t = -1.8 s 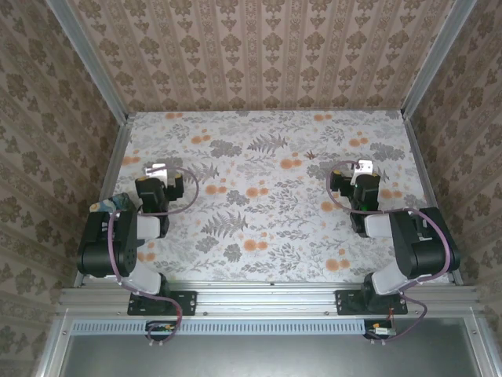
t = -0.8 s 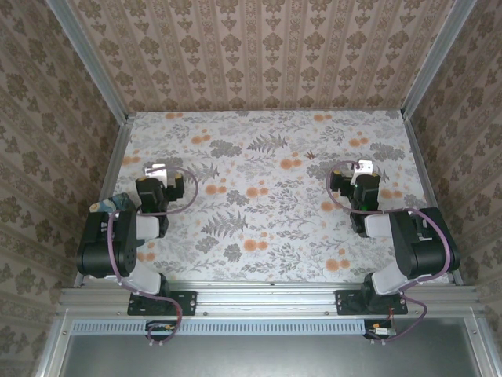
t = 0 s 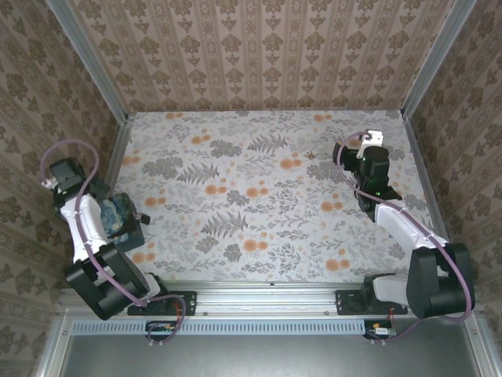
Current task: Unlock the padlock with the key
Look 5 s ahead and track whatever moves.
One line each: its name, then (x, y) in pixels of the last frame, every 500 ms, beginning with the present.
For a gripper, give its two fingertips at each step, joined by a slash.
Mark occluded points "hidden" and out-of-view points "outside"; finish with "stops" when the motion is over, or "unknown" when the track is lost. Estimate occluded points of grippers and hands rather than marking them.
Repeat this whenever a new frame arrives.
blue patterned box: (118, 223) (124, 217) (196, 171) (226, 154) stops
small dark padlock: (144, 218) (150, 214) (218, 179) (245, 167) (248, 167) (248, 167) (248, 167) hidden hidden hidden hidden
small keys on a ring: (310, 155) (310, 155) (310, 155) (310, 155) hidden hidden hidden hidden (304, 163) (297, 181) (291, 183)
robot's left gripper: (74, 214)/(95, 190) (97, 230)/(116, 209) (180, 160)/(201, 149) (222, 142)/(244, 141) (232, 152)/(255, 157) (206, 165)/(233, 169) (186, 149)/(212, 145) (193, 148)/(218, 148) (229, 160)/(251, 163) (270, 186)/(284, 180) (284, 184)/(290, 179)
robot's right gripper: (341, 144)/(369, 147) (331, 157)/(358, 159) (330, 162)/(357, 164) (327, 167)/(353, 170) (319, 155)/(334, 158) (310, 151)/(322, 155) (309, 156)/(317, 160) (311, 155)/(314, 156) (307, 162)/(307, 162) (301, 178)/(301, 178) (291, 182)/(291, 182)

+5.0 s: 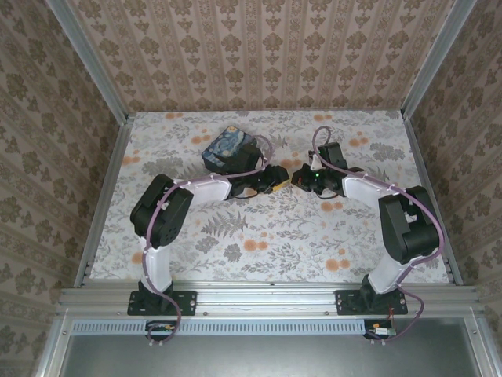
robot's left gripper: (284, 184)/(290, 179) (282, 187)/(286, 184) (287, 194)/(292, 193) (287, 195)/(292, 194) (287, 196)/(291, 195) (288, 194)/(291, 193) (286, 190)/(286, 190) (285, 194)/(291, 193) (290, 193)/(295, 192) stops

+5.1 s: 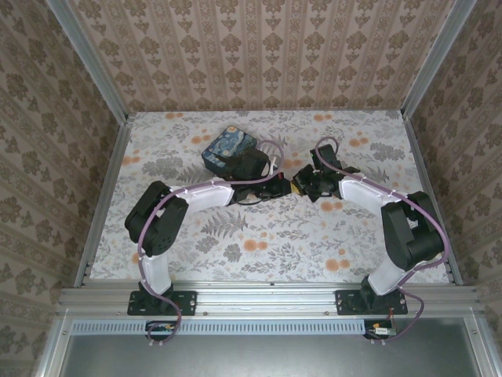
small keys on a ring: (292, 186) (287, 187) (287, 188) (283, 188) (284, 186) (282, 185) (282, 184) (282, 184) (281, 187) (281, 191) (281, 193)
robot's left gripper: (291, 190)/(291, 190) (283, 192)/(283, 192) (283, 190)/(283, 190) (278, 189)/(278, 189) (277, 186)/(277, 186) (277, 184)/(277, 184) (277, 183)/(278, 183) (277, 183)/(277, 183) (275, 185)/(278, 184) (277, 190)/(279, 190) (278, 190)/(278, 190)
robot's right gripper: (292, 186)/(293, 186) (293, 186)/(294, 188) (298, 176)/(305, 183) (290, 174)/(293, 176) (288, 180)/(290, 180) (287, 184)/(289, 184) (284, 186)/(285, 186) (284, 184)/(284, 184) (284, 188)/(284, 188) (283, 191)/(283, 191) (281, 195)/(281, 195)

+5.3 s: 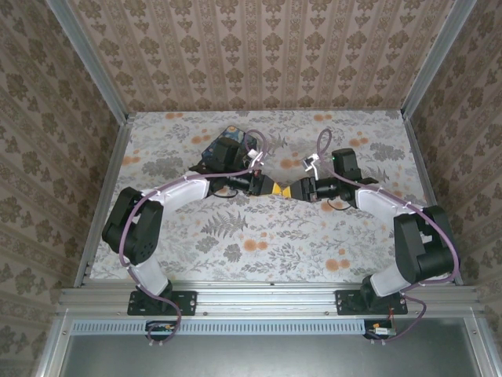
small keys on a ring: (282, 194) (285, 196) (282, 192) (281, 190) (282, 189) (282, 189) (282, 189) (282, 189) (286, 187) (300, 183) (311, 181)
robot's left gripper: (279, 192)/(279, 192) (281, 195)/(281, 195) (280, 188)/(280, 188) (279, 187)/(279, 187) (279, 188)/(279, 188) (278, 188)/(278, 188) (279, 186)/(279, 186) (278, 187)/(279, 187) (247, 182)/(261, 180) (242, 184)/(261, 179) (246, 175)/(261, 169)
robot's right gripper: (283, 193)/(287, 194) (280, 188)/(284, 188) (278, 194)/(279, 193) (281, 191)/(282, 191) (282, 189)/(283, 189) (282, 190)/(283, 190) (281, 191)/(282, 191) (282, 192)/(282, 192) (286, 190)/(286, 190) (305, 183)/(305, 183) (314, 183)/(314, 183)

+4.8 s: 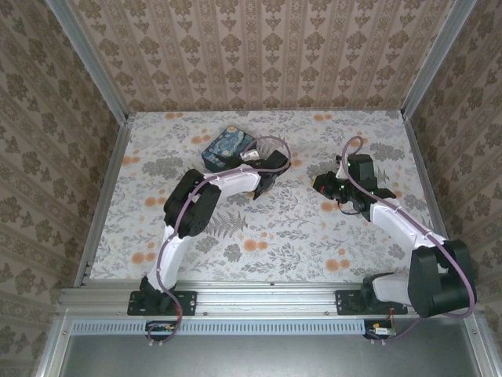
blue patterned box: (229, 153) (229, 153) (235, 159) (242, 164) (248, 170) (247, 192) (251, 208) (251, 208) (252, 207) (252, 200) (253, 191)
small keys on a ring: (311, 181) (311, 181) (309, 183) (308, 185) (307, 187) (299, 195) (294, 201) (292, 207) (301, 196) (309, 189) (312, 192)
robot's left gripper: (245, 181)/(261, 174) (245, 173)/(258, 167) (246, 171)/(252, 169) (246, 184)/(251, 183) (248, 189)/(254, 188) (246, 205)/(251, 203) (247, 195)/(248, 195) (239, 188)/(247, 187) (241, 242)/(253, 246) (268, 216)/(283, 220) (284, 196)/(298, 197)
robot's right gripper: (313, 183)/(313, 183) (312, 185)/(312, 185) (311, 188)/(311, 188) (311, 189)/(311, 189) (308, 190)/(308, 190) (299, 200)/(299, 200) (297, 202)/(297, 202) (292, 211)/(292, 211) (300, 199)/(300, 199) (311, 192)/(311, 192) (314, 194)/(314, 194)

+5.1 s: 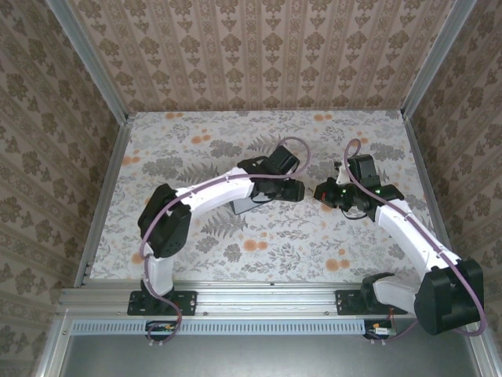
small dark padlock: hidden hidden (255, 183) (255, 183) (258, 182) (262, 182) (264, 184) stops
small keys on a ring: (312, 192) (307, 193) (294, 196) (289, 198) (285, 196) (282, 194) (279, 191) (276, 187) stops
robot's left gripper: (286, 194)/(299, 196) (256, 163)/(265, 178) (256, 172)/(253, 191) (261, 176)/(255, 193) (264, 178)/(259, 192) (264, 181)/(261, 190) stops
robot's right gripper: (314, 195)/(314, 195) (311, 195)/(311, 195) (295, 200)/(295, 200) (290, 199)/(290, 199) (287, 198)/(287, 198) (286, 197)/(286, 197) (281, 195)/(281, 195) (279, 189)/(279, 189) stops

